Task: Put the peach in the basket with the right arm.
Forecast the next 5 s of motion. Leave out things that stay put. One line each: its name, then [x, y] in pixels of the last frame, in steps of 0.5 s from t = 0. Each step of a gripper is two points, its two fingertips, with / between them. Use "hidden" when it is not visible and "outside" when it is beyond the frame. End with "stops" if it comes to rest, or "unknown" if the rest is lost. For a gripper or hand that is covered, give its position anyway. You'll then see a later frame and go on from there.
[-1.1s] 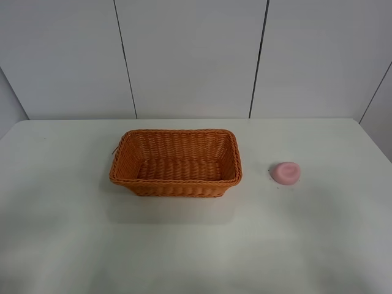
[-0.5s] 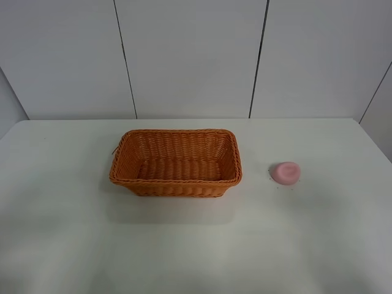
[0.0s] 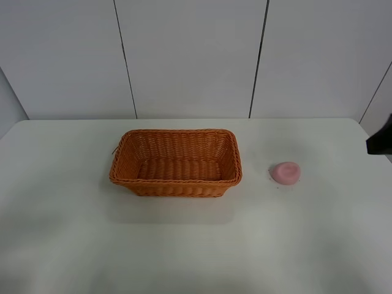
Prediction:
pink peach: [286, 173] [286, 173] [286, 173] [287, 169] [289, 154] [291, 138] [292, 118] [273, 93] [196, 113] [180, 156] [183, 168]
right gripper: [369, 154]/[391, 154] [309, 141]/[357, 141] [283, 147]/[322, 147] [279, 154]/[314, 152] [283, 145]/[310, 142] [287, 137]/[306, 131] [289, 122]/[303, 115] [269, 98]/[283, 89] [193, 116]/[203, 108] [175, 158]/[188, 150] [165, 170]/[197, 157]

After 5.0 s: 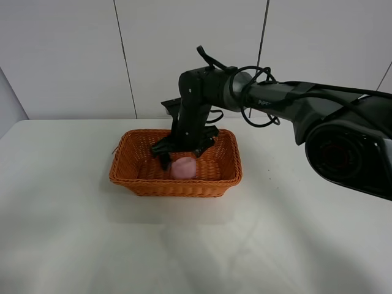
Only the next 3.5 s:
right gripper: [165, 170]/[197, 157] [166, 129]/[203, 118] [190, 103]/[229, 95] [235, 105]/[279, 100] [280, 107]/[328, 105] [330, 131]/[373, 131] [380, 216]/[391, 216] outside

